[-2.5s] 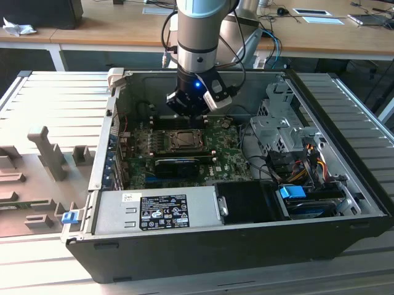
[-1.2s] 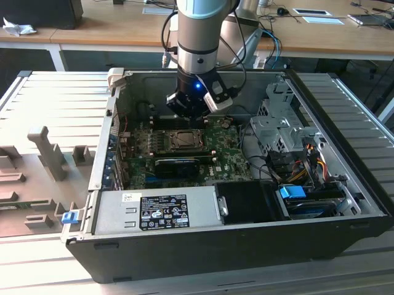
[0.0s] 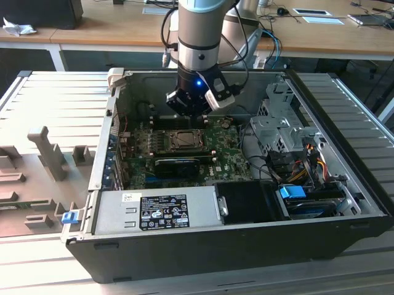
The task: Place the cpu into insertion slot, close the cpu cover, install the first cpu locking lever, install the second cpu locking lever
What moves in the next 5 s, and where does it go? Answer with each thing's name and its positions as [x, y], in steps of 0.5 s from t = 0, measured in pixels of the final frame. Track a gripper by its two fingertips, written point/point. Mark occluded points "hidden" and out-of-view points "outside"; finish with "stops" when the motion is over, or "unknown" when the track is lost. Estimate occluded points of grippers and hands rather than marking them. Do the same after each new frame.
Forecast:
metal cpu locking lever: [198, 139] [198, 139] [198, 139] [198, 139] [198, 140] [198, 140] [198, 140] [196, 143] [193, 145] [189, 148] [187, 149]
gripper: [193, 125]/[192, 125] [193, 129]/[193, 129] [193, 129]/[193, 129] [193, 130]/[193, 130] [193, 131]/[193, 131] [194, 129]/[193, 129] [194, 132]/[194, 132] [194, 136]/[194, 136] [188, 142]/[187, 142] [178, 145]/[178, 145] [177, 149]/[177, 149]

